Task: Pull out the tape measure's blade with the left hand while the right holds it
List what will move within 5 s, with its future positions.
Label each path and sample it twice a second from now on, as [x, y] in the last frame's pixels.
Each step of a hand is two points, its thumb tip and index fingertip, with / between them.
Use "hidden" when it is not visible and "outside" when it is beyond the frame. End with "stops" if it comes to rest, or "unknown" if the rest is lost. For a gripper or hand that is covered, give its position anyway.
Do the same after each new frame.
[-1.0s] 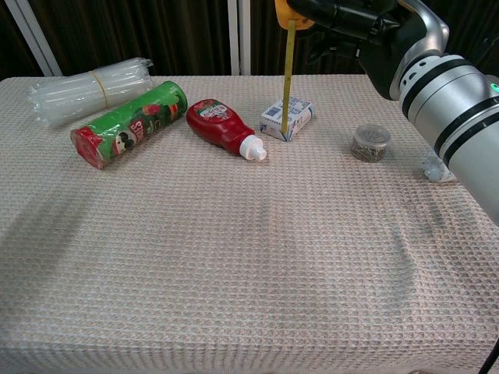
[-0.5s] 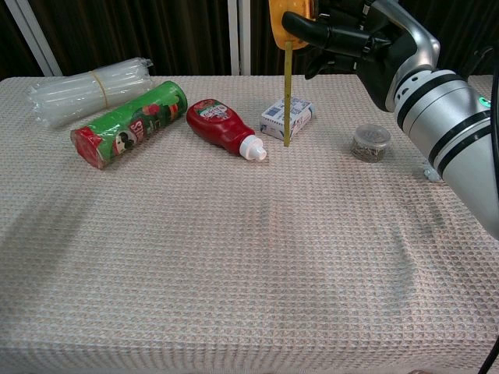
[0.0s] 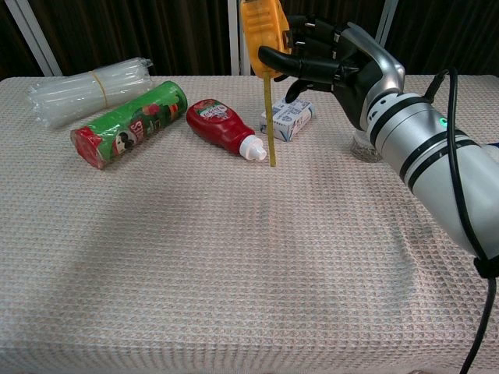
yellow tape measure: [265, 39] [228, 54] [199, 52] [196, 57] [195, 59] [194, 59] [193, 58] [194, 56] [197, 55] [225, 70] [282, 101]
left robot hand: outside outside [185, 19]/[186, 13] [185, 30]/[182, 22] [181, 35]/[178, 25] [178, 29]/[175, 21] [170, 15]/[169, 12] [155, 1]/[158, 0] [143, 0]/[147, 0] outside outside
right robot hand: [261, 53]/[274, 25] [223, 69]/[237, 39] [192, 67]/[209, 39] [189, 72]/[206, 44] [188, 74]/[204, 46] [187, 73]/[203, 46] [188, 74]/[204, 46] [189, 72]/[206, 44] [194, 72]/[211, 43] [227, 90]/[240, 58] [299, 134]/[310, 98]

